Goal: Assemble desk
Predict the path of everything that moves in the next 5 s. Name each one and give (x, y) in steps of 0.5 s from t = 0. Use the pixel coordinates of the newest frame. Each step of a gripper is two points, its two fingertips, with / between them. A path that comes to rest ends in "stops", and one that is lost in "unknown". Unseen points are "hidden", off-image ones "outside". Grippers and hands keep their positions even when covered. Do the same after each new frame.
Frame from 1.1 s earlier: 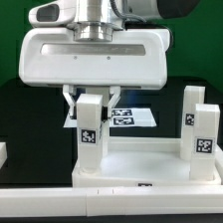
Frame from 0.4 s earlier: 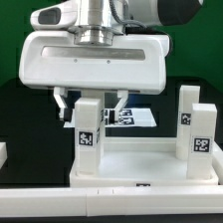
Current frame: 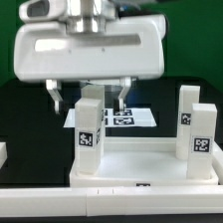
white tagged desk leg: (88, 137) (88, 137) (86, 137) (85, 138) (89, 141) (95, 141) (95, 141) (95, 141) (96, 142) (96, 144) (97, 144)
white desk top with attached legs: (144, 162) (144, 162) (144, 162) (145, 163) (148, 164) (148, 164) (148, 164) (149, 164) (151, 164) stops
gripper: (66, 112)/(112, 112) (71, 123)/(116, 121) (67, 120)/(95, 120) (74, 119)/(89, 122) (81, 121)/(85, 125) (76, 115)/(111, 119) (64, 120)/(113, 117) (77, 121)/(99, 120) (92, 120)/(106, 124) (92, 120)/(98, 126) (86, 114)/(123, 120)

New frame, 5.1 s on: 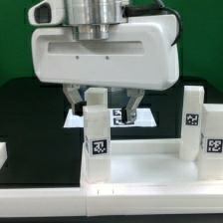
white tagged desk leg: (98, 145) (98, 145) (95, 145) (97, 144) (95, 144) (96, 145) (97, 145) (93, 145) (92, 145) (96, 145) (94, 144)
gripper: (83, 115)/(124, 120) (71, 123)/(119, 121) (83, 122)/(106, 122) (91, 120)/(107, 124) (97, 120)/(99, 125) (87, 120)/(114, 127) (78, 121)/(118, 125) (70, 124)/(111, 123) (83, 122)/(102, 124) (108, 122)/(111, 128) (109, 122)/(106, 128)

